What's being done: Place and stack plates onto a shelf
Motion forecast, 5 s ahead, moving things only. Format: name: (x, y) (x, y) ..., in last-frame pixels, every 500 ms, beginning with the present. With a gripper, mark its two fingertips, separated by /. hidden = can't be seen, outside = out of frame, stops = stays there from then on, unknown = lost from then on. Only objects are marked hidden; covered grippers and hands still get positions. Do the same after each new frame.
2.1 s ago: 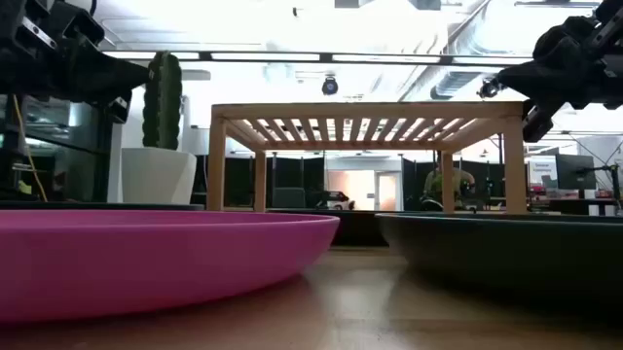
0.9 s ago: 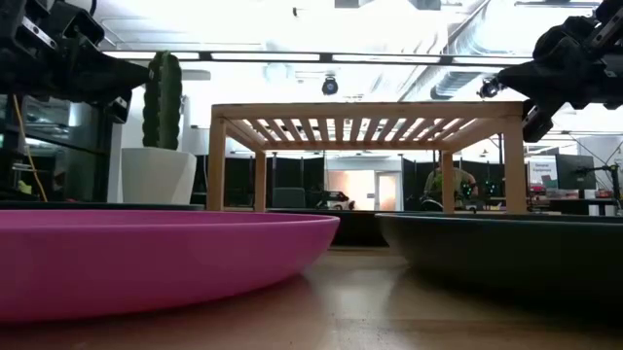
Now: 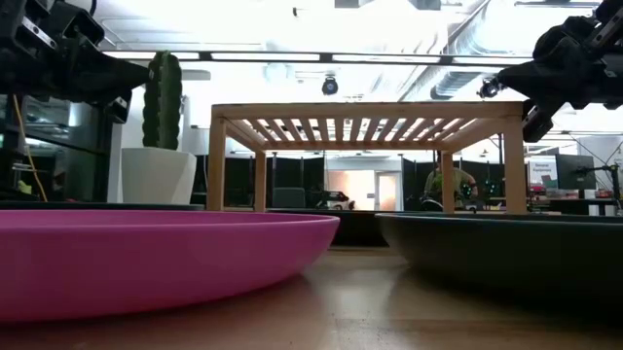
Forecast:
dark green plate: (545, 258) (545, 258) (545, 258) (545, 258) (545, 258) (545, 258) (545, 258) (544, 246) (540, 197) hidden hidden
robot's right gripper: (498, 76)/(498, 76) (498, 76)/(498, 76) (497, 76)/(497, 76) outside outside (565, 30)/(571, 66) (563, 183)/(570, 194) (560, 236)/(561, 237) (570, 248)/(570, 249) (546, 158)/(546, 158) outside

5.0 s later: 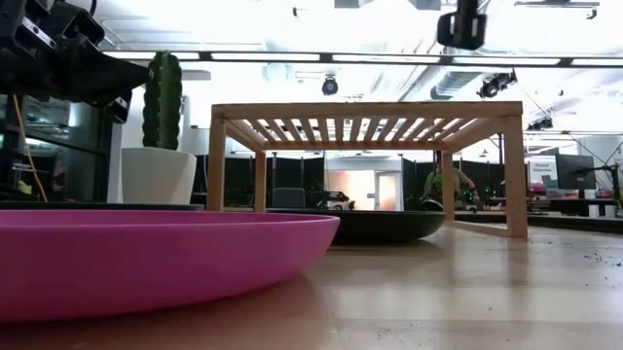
dark green plate: hidden (418, 56) (425, 69) (434, 85) (439, 93) stops
robot's left gripper: (151, 76)/(151, 76) (151, 76)/(151, 76) (151, 76)/(151, 76) (151, 76)/(151, 76) (151, 76)/(151, 76) (151, 76)/(151, 76) (152, 76)/(152, 76) (156, 23)/(156, 22) outside outside (25, 149)/outside
robot's right gripper: outside (452, 54)/(452, 54) (466, 85)/(466, 85) (464, 96)/(464, 96) (462, 95)/(469, 98) (465, 22)/(471, 33) outside outside outside outside outside

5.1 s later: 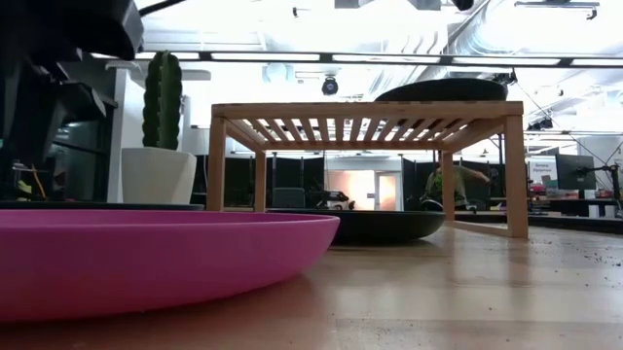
pink plate: (122, 261) (122, 261) (122, 261) (122, 227) (122, 95) hidden (290, 50) (294, 71) (300, 100) stops
robot's left gripper: (31, 164)/outside (56, 174)/(52, 146) (36, 224)/(52, 206) (39, 251)/(57, 237) (65, 122)/(65, 121) outside (241, 53)/(241, 53) (257, 101)/(257, 101) (261, 104)/(262, 104) (267, 101)/(269, 100) (265, 18)/(268, 11)

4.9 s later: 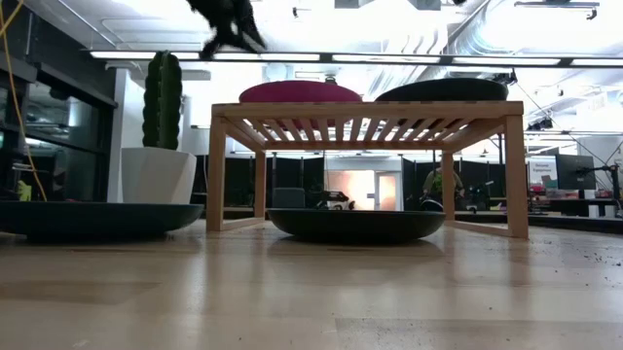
dark plate with label: (88, 220) (88, 220) (88, 220) (88, 220) (88, 220) (88, 220) (89, 220) (91, 220) (136, 147) (181, 39) (273, 15)
robot's left gripper: (263, 52)/(267, 47) outside outside outside (150, 121)/(152, 109) (152, 166)/(157, 157) (145, 204)/(149, 207) (140, 228)/(141, 232) (118, 87)/(118, 86) outside outside

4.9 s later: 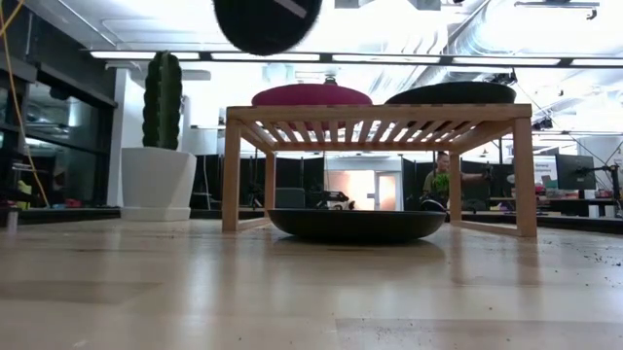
dark plate with label: (268, 8) (294, 44) (315, 77) (313, 92) stops
robot's left gripper: outside (304, 43)/(304, 43) (296, 72)/(295, 72) (298, 71)/(296, 71) (289, 15)/(290, 6) outside outside outside outside stops

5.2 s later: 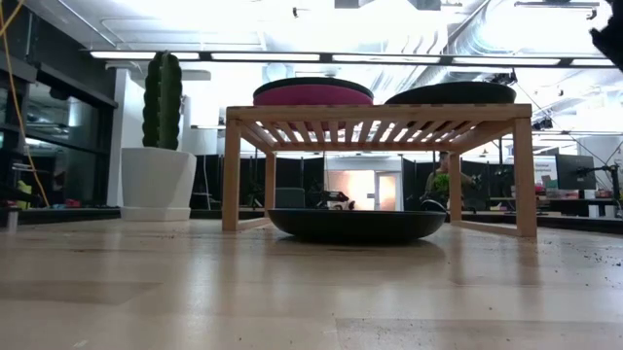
red plate: hidden hidden hidden (556, 120) (404, 3) (438, 27) (457, 74) (454, 80) (454, 92) stops
robot's right gripper: outside outside outside outside outside outside (453, 59)/(453, 59) (453, 63)/(453, 63) (453, 62)/(453, 64) (463, 9)/(464, 23) outside

